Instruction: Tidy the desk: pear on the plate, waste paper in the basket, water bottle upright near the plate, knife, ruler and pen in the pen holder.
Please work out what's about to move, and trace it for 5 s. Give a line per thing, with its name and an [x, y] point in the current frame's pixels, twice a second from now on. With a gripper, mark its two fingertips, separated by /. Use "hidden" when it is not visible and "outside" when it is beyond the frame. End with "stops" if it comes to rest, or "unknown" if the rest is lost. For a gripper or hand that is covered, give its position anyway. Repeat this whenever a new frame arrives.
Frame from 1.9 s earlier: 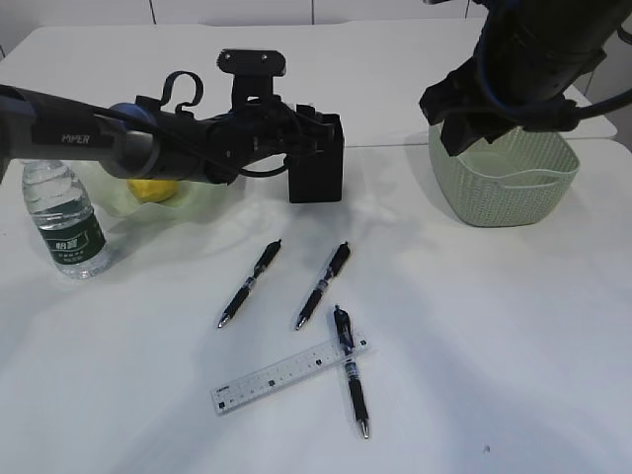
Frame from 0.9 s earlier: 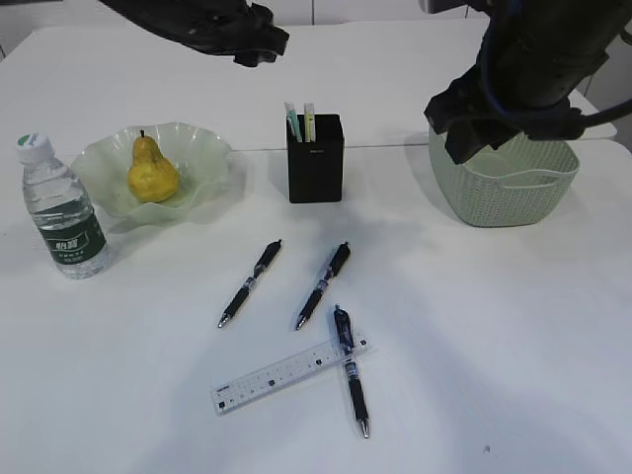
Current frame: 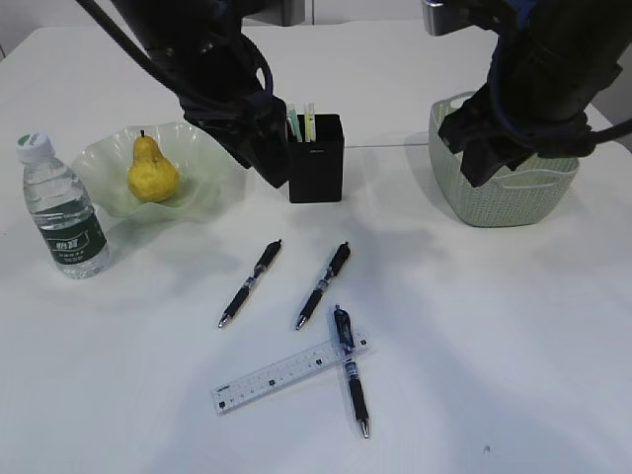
robot's left gripper: [256, 161]/[281, 174] [298, 227]/[322, 250] [289, 270]/[312, 294] [293, 305]/[316, 328] [295, 309]/[318, 332] [307, 325]/[330, 351] [301, 340]/[323, 367] [299, 342]/[321, 370] stops
robot's right gripper: [477, 176]/[509, 161] [485, 185]/[516, 169] [486, 186]/[517, 169] [490, 176]/[521, 158] [548, 153]/[582, 140] [565, 165]/[599, 154] stops

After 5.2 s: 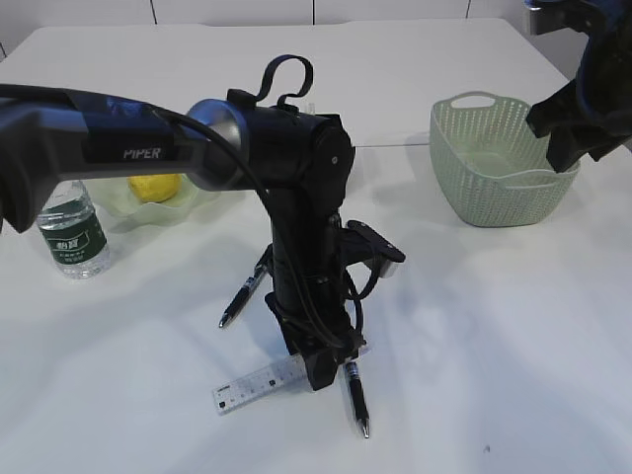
clear plastic ruler: [291, 373] [298, 379] [303, 382] [303, 384] [304, 386] [305, 387] [305, 385] [306, 376] [311, 308] [317, 241] [323, 174]
robot's left gripper: [302, 348]/[322, 375] [307, 355]/[326, 383] [314, 364]/[331, 389] [317, 369]/[329, 386] [317, 369]/[330, 385] [320, 367]/[334, 383] [318, 366]/[333, 382] [320, 355]/[335, 371] [345, 289]/[361, 303] [344, 209]/[360, 221] [319, 154]/[335, 164]

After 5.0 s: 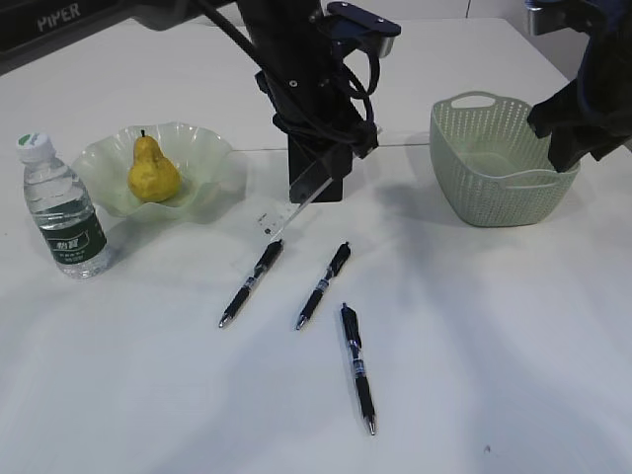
clear plastic ruler: [322, 179] [337, 119] [356, 74] [372, 56] [357, 34] [346, 40] [334, 73] [330, 82] [330, 94] stops
robot's left gripper: [320, 156]/[337, 167] [325, 95]/[342, 104] [351, 39]/[369, 47] [366, 41]/[385, 48] [358, 18]/[377, 25] [339, 27]/[357, 32] [324, 46]/[342, 51] [323, 50]/[341, 55] [324, 65]/[341, 70] [324, 65]/[341, 70] [318, 67]/[335, 72]
robot's right gripper: [564, 162]/[598, 151] [564, 162]/[598, 151] [561, 158]/[594, 147] [563, 151]/[596, 139] [562, 149]/[595, 137] stops

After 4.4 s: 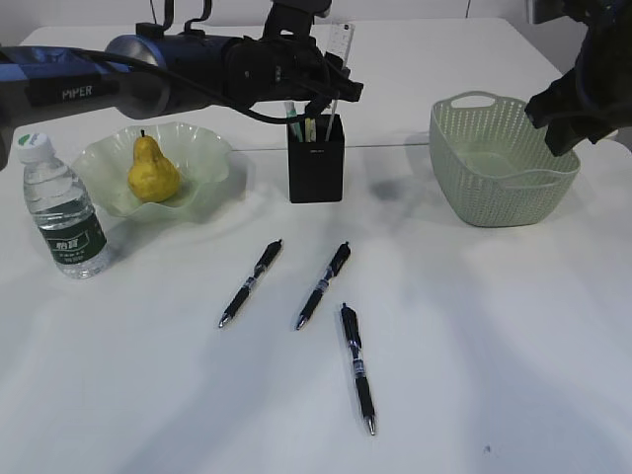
clear plastic ruler: [330, 96] [328, 97] [326, 97] [323, 118] [321, 142] stops
robot's left gripper: [324, 65]/[341, 70] [319, 67]/[336, 72] [318, 68]/[335, 73] [315, 70]/[338, 76] [314, 81]/[338, 87] [295, 58]/[321, 64] [253, 96]/[281, 98] [217, 163]/[250, 167] [237, 209]/[270, 215] [238, 231]/[271, 237] [239, 253]/[271, 259]
robot's right gripper: [561, 147]/[594, 134] [561, 147]/[594, 134] [561, 147]/[594, 134] [561, 147]/[594, 134] [560, 146]/[593, 133] [559, 144]/[593, 132] [571, 170]/[605, 158] [579, 190]/[614, 180] stops

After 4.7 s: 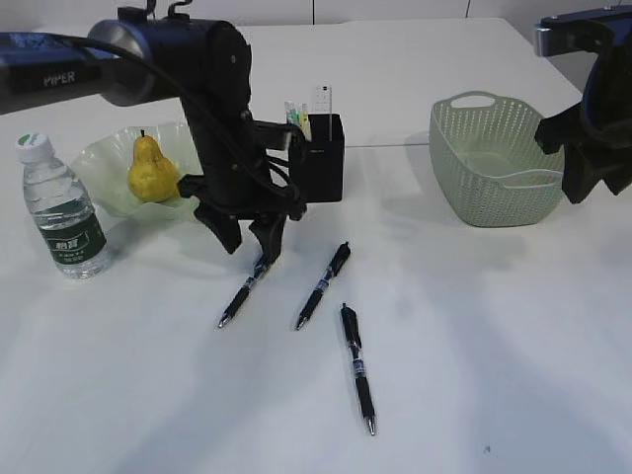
robot's left gripper: [239, 244]/[271, 250] [239, 256]/[271, 263] [240, 266]/[270, 272] [241, 266]/[270, 272] [247, 271]/[277, 276] [247, 271]/[277, 277] [247, 273]/[277, 278] [247, 273]/[277, 278] [248, 273]/[276, 278] stops

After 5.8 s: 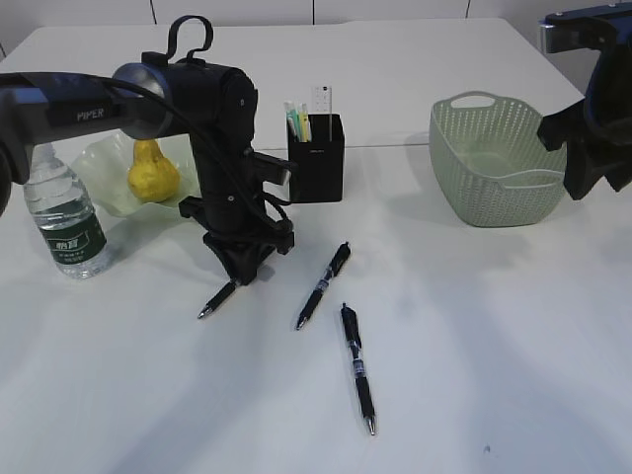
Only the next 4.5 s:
black click pen: [239, 279] [240, 245] [245, 207] [263, 154] [280, 101] [295, 62] [297, 74] [299, 86] [301, 96] [302, 105]
robot's left gripper: [242, 272]/[247, 274] [243, 268]/[247, 269] [248, 184]/[252, 186] [271, 82]/[276, 83] [285, 61]/[290, 62] [297, 63]/[302, 64] [313, 68]/[318, 69] [308, 80]/[313, 80] [303, 92]/[307, 92] [303, 105]/[308, 105]
robot's right gripper: [576, 191]/[613, 183] [576, 191]/[613, 182] [576, 191]/[613, 182] [576, 191]/[613, 182] [572, 186]/[609, 178] [570, 181]/[606, 173] [570, 175]/[606, 167] [571, 174]/[607, 165] [568, 170]/[604, 161] [568, 169]/[603, 160]

